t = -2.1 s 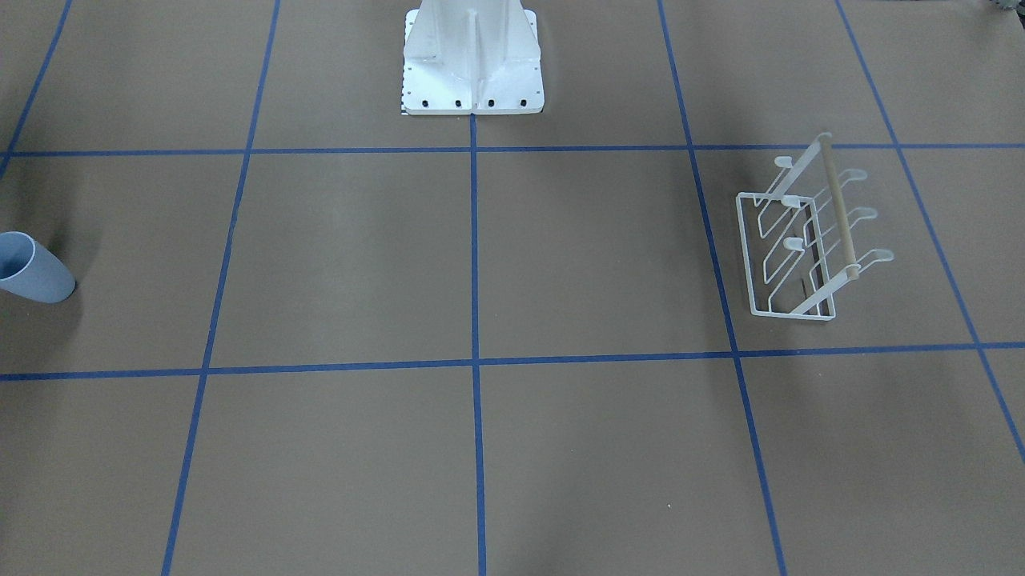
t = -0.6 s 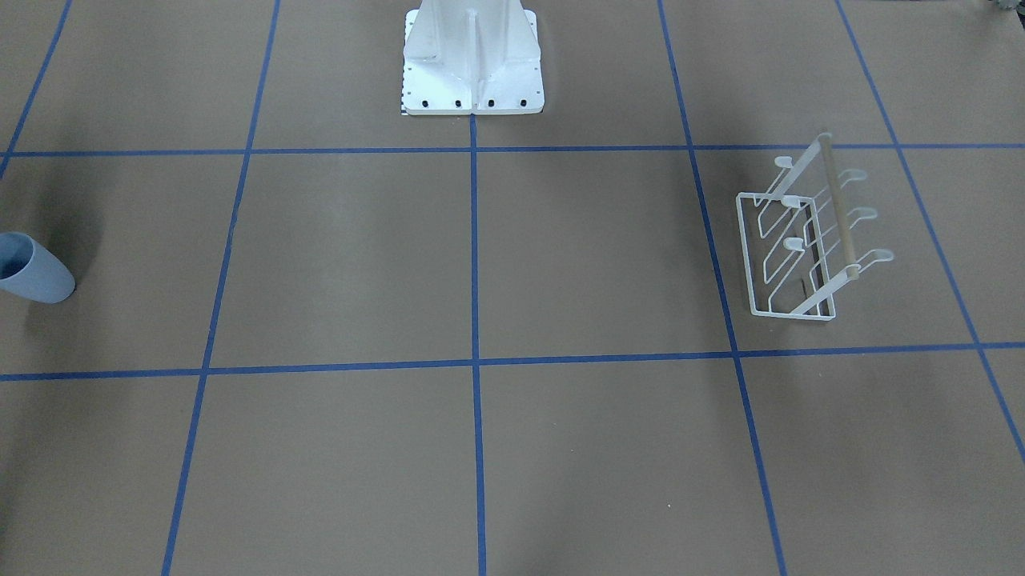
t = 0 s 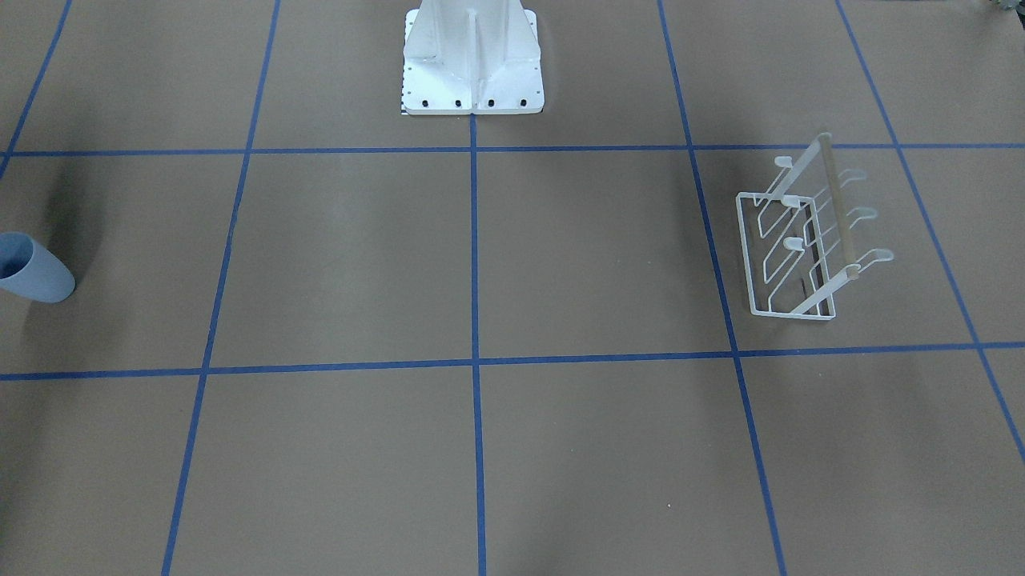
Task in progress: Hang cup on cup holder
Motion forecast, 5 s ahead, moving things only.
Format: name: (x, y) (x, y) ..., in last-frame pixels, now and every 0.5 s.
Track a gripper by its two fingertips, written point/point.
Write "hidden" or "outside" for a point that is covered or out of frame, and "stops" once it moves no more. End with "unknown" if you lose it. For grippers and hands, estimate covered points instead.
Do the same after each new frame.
light blue cup: (34, 267) (34, 267) (34, 267) (44, 266) (64, 267) (125, 277) (227, 244) (276, 172) (321, 97) (353, 55) (380, 26)
robot's left gripper: outside outside outside outside outside outside outside/(983, 238) (843, 229)/(800, 197) (718, 158)/(694, 103) (625, 99)/(616, 32) (560, 54)/outside
robot's right gripper: outside (1, 260)/outside (6, 266)/outside outside (25, 274)/(22, 276) (88, 283)/(85, 284) (188, 250)/(186, 252) (275, 190)/(274, 193) (300, 118)/(300, 121) (326, 55)/(326, 59) (360, 20)/(361, 24)

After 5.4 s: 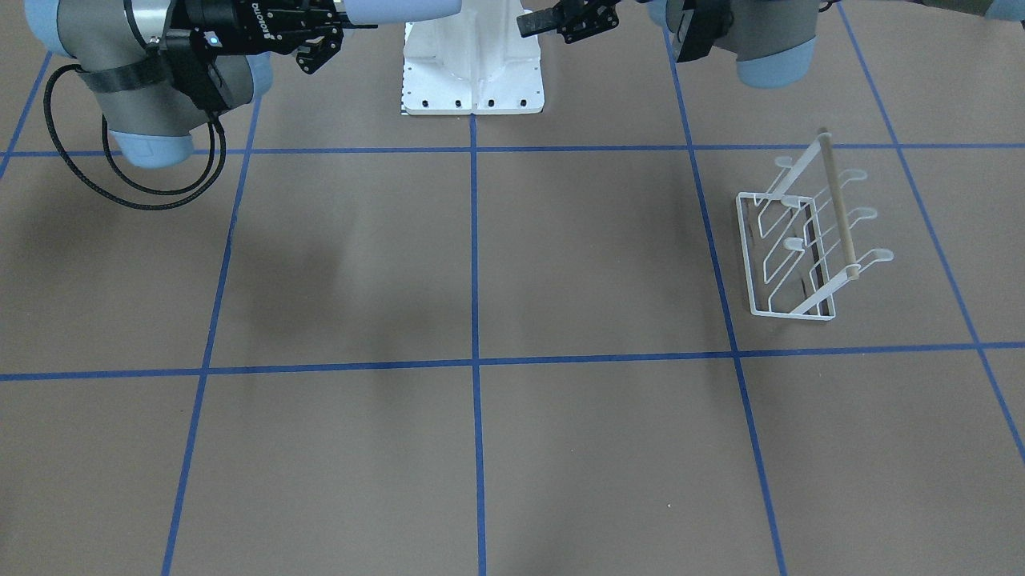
light blue cup: (400, 3) (410, 2) (415, 2) (418, 2) (422, 2) (423, 1) (423, 1) (423, 0) (426, 0) (428, 0) (452, 6)
robot's left gripper: (514, 28)/outside (490, 15)/outside (473, 4)/outside outside outside outside outside outside outside outside outside
robot's right gripper: (380, 13)/(380, 17) (391, 9)/(392, 12) (396, 9)/(397, 12) (399, 7)/(400, 11) (400, 6)/(401, 9) (402, 3)/(402, 7) (404, 1)/(405, 4) outside/(404, 2) outside/(405, 1) outside/(404, 23) outside/(390, 42)

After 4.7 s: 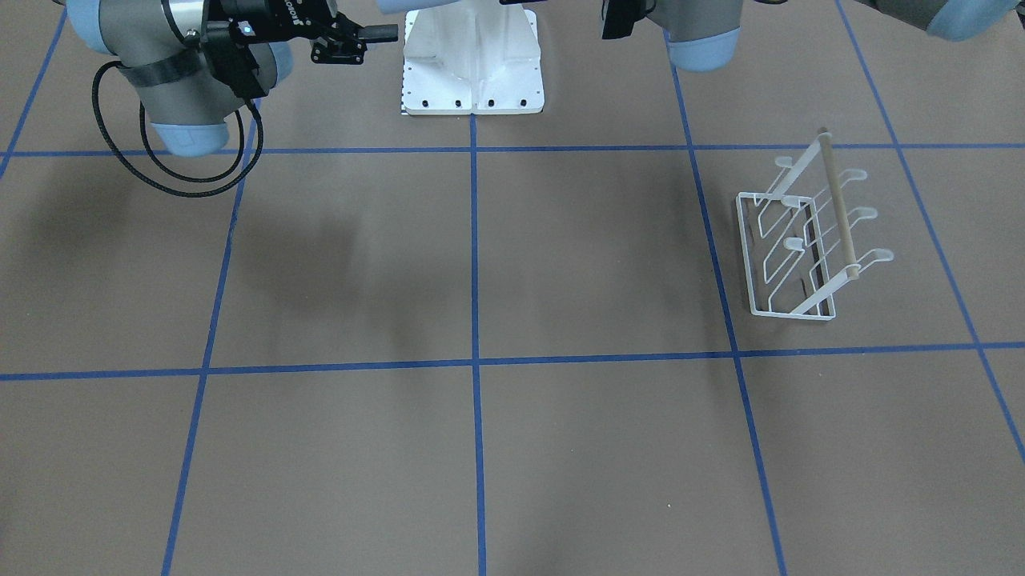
light blue cup: (429, 0) (465, 9) (546, 67) (655, 154) (755, 190) (852, 224) (843, 225) (832, 226) (810, 230) (805, 237) (801, 244)
robot's left gripper: outside outside (557, 76)/(540, 31) (680, 153)/(653, 117) (815, 204)/(774, 180) (889, 213)/(835, 199) (904, 213)/(847, 205) (866, 215)/(812, 208) (844, 220)/(792, 214) (841, 229)/(790, 223) (835, 237)/(785, 232)
robot's right gripper: outside/(400, 30) outside/(381, 51) (274, 89)/(284, 153) (145, 277)/(112, 317) (7, 369)/outside outside outside stops

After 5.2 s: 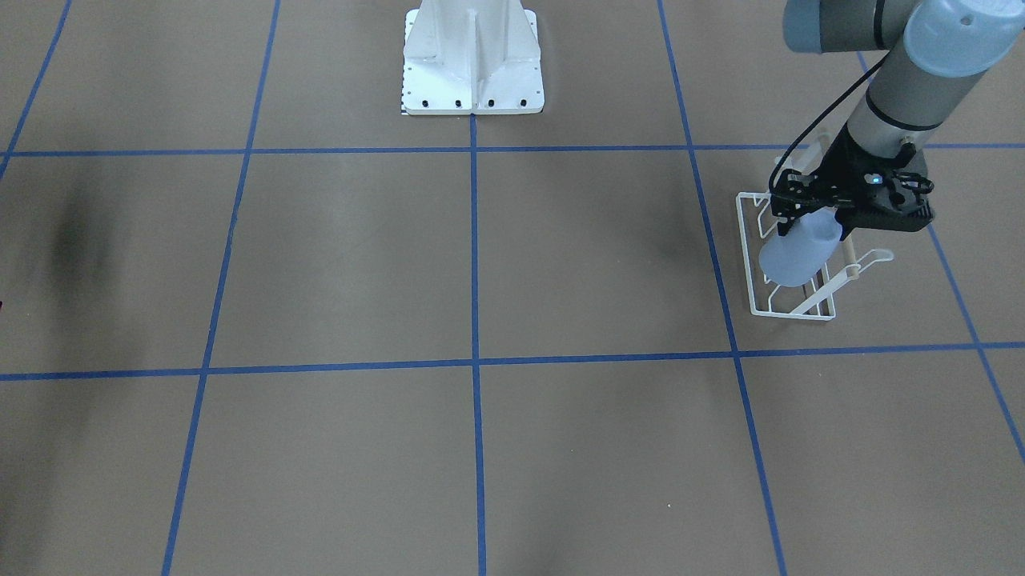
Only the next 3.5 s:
light blue cup: (799, 248) (787, 254) (775, 259) stops
robot's left gripper: (832, 238)/(782, 233) (844, 233)/(777, 226) (975, 243)/(896, 235) outside outside outside outside outside

